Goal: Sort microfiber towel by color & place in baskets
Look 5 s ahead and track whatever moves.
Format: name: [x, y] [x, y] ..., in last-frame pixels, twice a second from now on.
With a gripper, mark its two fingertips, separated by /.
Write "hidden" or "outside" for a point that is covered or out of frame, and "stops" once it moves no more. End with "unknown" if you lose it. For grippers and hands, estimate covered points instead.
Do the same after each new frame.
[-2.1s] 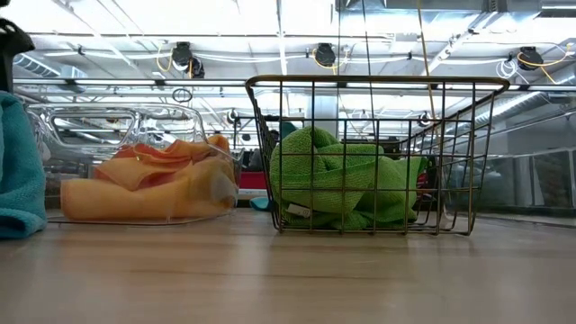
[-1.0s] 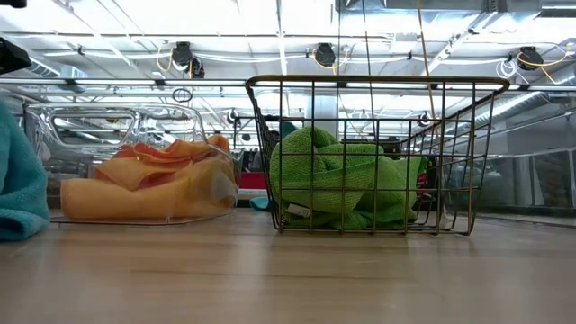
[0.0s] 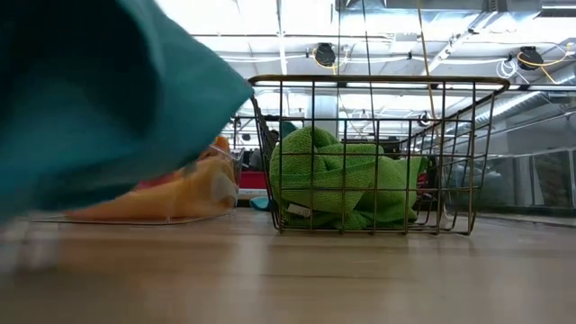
teal microfiber towel: [99, 99] [154, 89] [209, 79] [241, 72] [296, 50] [400, 27] [462, 47] [505, 84] [521, 123] [519, 158] [517, 180]
robot's left gripper: outside outside outside outside outside [220, 10]/[211, 1] [222, 8]/outside [224, 3]/outside [225, 2]/outside outside outside
robot's right gripper: outside outside outside/[208, 27] [201, 42]/[204, 44] [266, 7]/[266, 7] [380, 21]/[380, 21] [446, 39]/[447, 39] [486, 92]/[486, 92] [535, 139]/[536, 138] [561, 176]/[562, 176] [538, 185]/[552, 179]

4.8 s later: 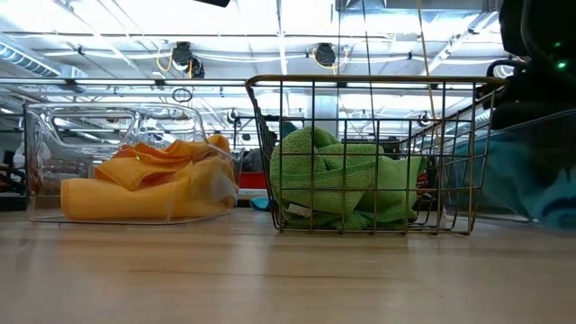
teal microfiber towel: [517, 178] [517, 183] [517, 187] [519, 190] [525, 196] [525, 192] [524, 192] [526, 195] [528, 197] stops
clear plastic bin: [517, 170] [517, 170] [517, 170] [519, 170] [525, 173] [524, 170] [524, 170] [526, 171] [528, 173] stops
robot's left gripper: outside outside outside outside [238, 3]/outside [238, 2]/outside [237, 3]/outside [238, 2]/outside [238, 2]/outside [238, 2]/outside [242, 6]/[249, 6]
robot's right gripper: [544, 184]/[552, 181] [518, 168]/[535, 161] [519, 128]/[526, 130] [541, 183]/[541, 183] [541, 177]/[541, 177] [557, 183]/[557, 183] [556, 192]/[556, 192] [560, 193]/[560, 193] [564, 193]/[564, 193] [567, 190]/[567, 190] [574, 160]/[574, 160]

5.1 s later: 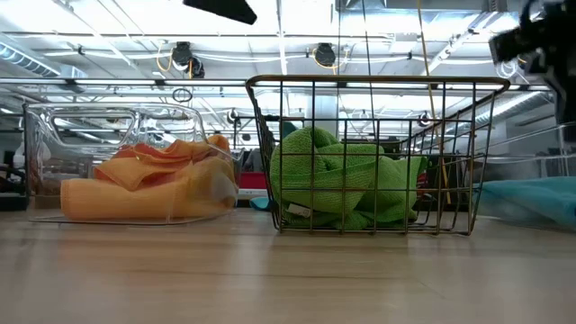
teal microfiber towel: [290, 173] [290, 173] [290, 173] [305, 150] [321, 128] [312, 106] [287, 85] [257, 69] [241, 56] [268, 45] [311, 31]
robot's left gripper: [244, 10]/[252, 15] [281, 79]/[285, 84] [275, 117]/[283, 111] [298, 134]/[310, 127] [320, 96]/[321, 96] outside outside outside outside outside outside
robot's right gripper: [567, 142]/[567, 142] [426, 58]/[426, 58] [413, 48]/[413, 48] [413, 57]/[413, 57] [399, 56]/[399, 56] [377, 38]/[378, 39] [347, 30]/[362, 38] outside/[270, 2] outside outside outside

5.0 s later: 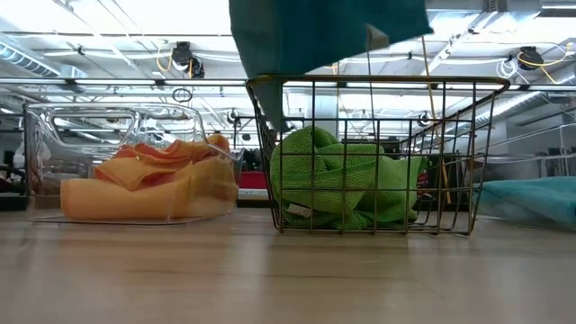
teal microfiber towel: [311, 31] [315, 22] hidden [335, 36] [328, 28] [314, 17] [312, 15] [331, 25] [331, 31] [331, 36] [347, 36]

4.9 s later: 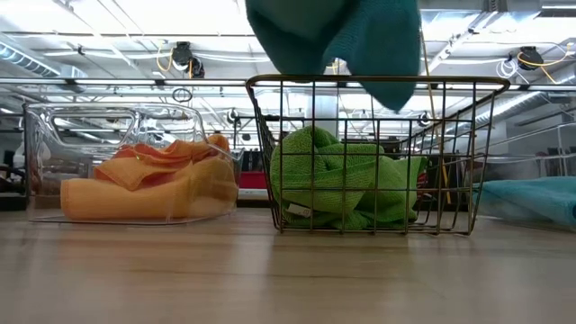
teal microfiber towel: [340, 36] [373, 34] [451, 53] [517, 81] [530, 135] [522, 144] [516, 146] [525, 148] [525, 150] stops
robot's left gripper: outside outside [291, 3]/outside [287, 4]/outside stops
robot's right gripper: outside outside [434, 3]/[434, 3] [493, 76]/[493, 76] [521, 123]/[521, 123] [511, 141]/[512, 141] [489, 136]/[490, 136] [538, 138]/[538, 138] [539, 156]/[549, 152] [546, 121]/[559, 114] [544, 78]/[546, 80]

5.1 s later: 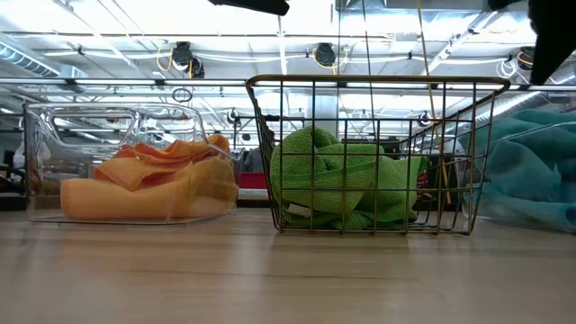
teal microfiber towel: [526, 154] [525, 165] [525, 165] [525, 166] [537, 179] [533, 180] [531, 178] [531, 177] [529, 177] [517, 179] [517, 178]
robot's right gripper: [536, 85]/[537, 85] [551, 174]/[551, 174] [536, 149]/[536, 149] [493, 117]/[493, 117] [533, 196]/[533, 196] [530, 187]/[530, 187] [532, 171]/[532, 171] [537, 170]/[537, 170] [515, 184]/[515, 184] [497, 195]/[497, 195] [502, 158]/[502, 158]

